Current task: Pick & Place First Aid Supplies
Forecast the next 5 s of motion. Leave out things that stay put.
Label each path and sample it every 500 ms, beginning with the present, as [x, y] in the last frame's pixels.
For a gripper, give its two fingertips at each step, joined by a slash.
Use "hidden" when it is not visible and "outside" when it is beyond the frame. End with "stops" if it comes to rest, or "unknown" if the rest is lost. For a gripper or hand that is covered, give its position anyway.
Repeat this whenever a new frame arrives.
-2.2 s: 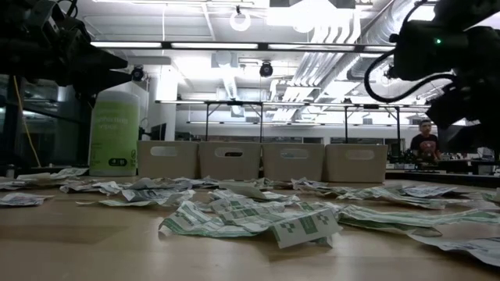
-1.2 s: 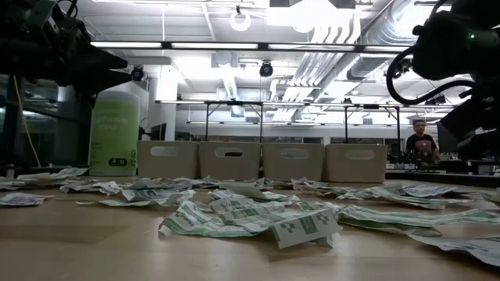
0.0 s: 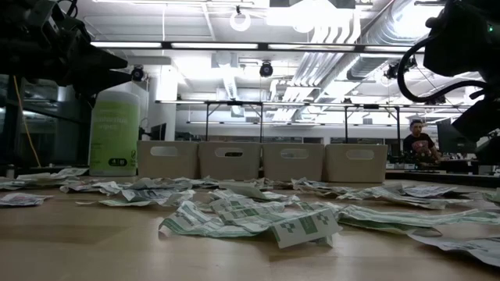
reddish-brown and white packet: hidden hidden hidden hidden [399, 111] [310, 96] [260, 109] [243, 130] [241, 148] hidden hidden
robot's right gripper: outside outside outside outside [383, 93]/[383, 93] [303, 81]/[303, 81] [255, 101]/[255, 101] [246, 120]/[246, 120] [247, 139]/[247, 139] [248, 139]/[251, 141] [269, 104]/[274, 107]

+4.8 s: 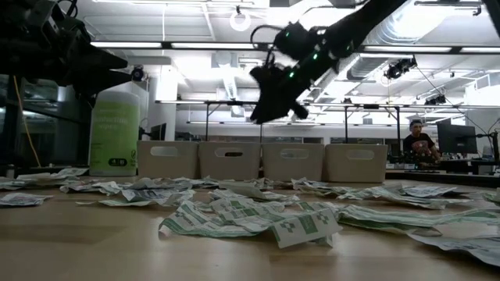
blue and white wipe packet: [427, 191] [427, 191] [427, 191] [427, 191] [427, 191] [427, 191] [426, 191] [425, 190] [390, 162] [340, 133] [296, 116]
robot's right gripper: [252, 117]/[257, 120] [316, 102]/[320, 104] [362, 106]/[365, 107] [412, 153]/[413, 152] [417, 183]/[413, 180] [409, 184]/[402, 182] [412, 197]/[405, 194] [413, 199]/[412, 199] [396, 161]/[396, 161] [344, 128]/[344, 128] [299, 117]/[299, 117]

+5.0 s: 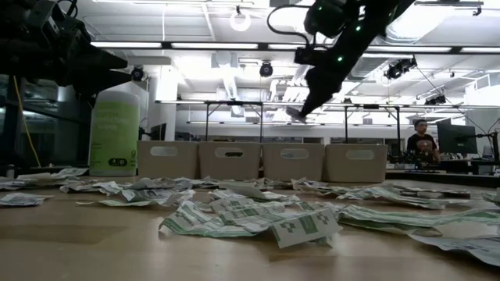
blue and white wipe packet: [296, 116] [295, 143] hidden hidden hidden hidden hidden hidden hidden hidden hidden
robot's right gripper: [299, 117]/[299, 117] [301, 143]/[301, 143] [301, 145]/[302, 144] [298, 127]/[300, 127] [310, 145]/[310, 144] [316, 168]/[315, 166] [307, 161]/[306, 159] [297, 167]/[295, 165] [295, 175]/[291, 174] [295, 174]/[290, 173] [296, 184]/[292, 182]

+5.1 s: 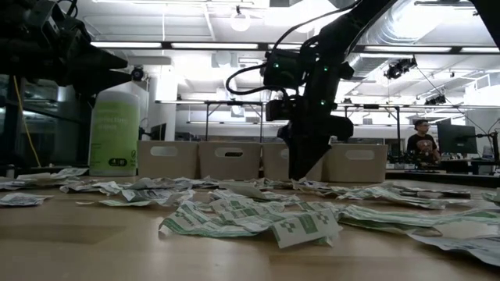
white packet with blue label: [309, 183] [312, 180] [318, 179] [298, 170] [289, 169] [288, 175] [286, 180] stops
robot's right gripper: [296, 184]/[292, 182] [298, 186]/[295, 186] [300, 186]/[300, 186] [295, 163]/[295, 163] [291, 129]/[291, 129] [290, 124]/[290, 124] [299, 145]/[298, 143] [297, 175]/[296, 167] [296, 184]/[295, 177] [300, 187]/[299, 182] [300, 187]/[300, 187]

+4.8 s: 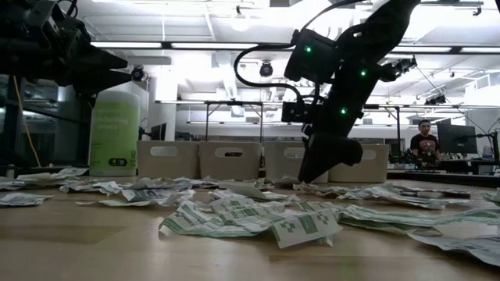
white packet with blue label: [284, 182] [284, 180] [278, 160] [272, 140] [271, 126] [286, 135] [294, 141] [297, 144] hidden hidden hidden
robot's right gripper: [300, 188]/[300, 186] [300, 186]/[300, 186] [286, 166]/[286, 166] [271, 141]/[271, 141] [278, 122]/[279, 122] [291, 134]/[291, 134] [302, 137]/[302, 137] [306, 137]/[305, 136] [303, 134]/[303, 134] [300, 135]/[300, 135] [311, 176]/[311, 176]

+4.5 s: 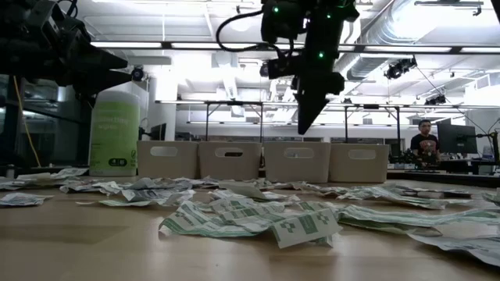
robot's right gripper: [300, 135]/[300, 135] [311, 176]/[311, 176] [307, 174]/[307, 174] [300, 171]/[300, 171] [321, 148]/[321, 148] [383, 149]/[383, 149] [424, 165]/[424, 164] [448, 173]/[448, 165] [441, 174]/[443, 165] [464, 189]/[465, 180] [464, 200]/[464, 192]

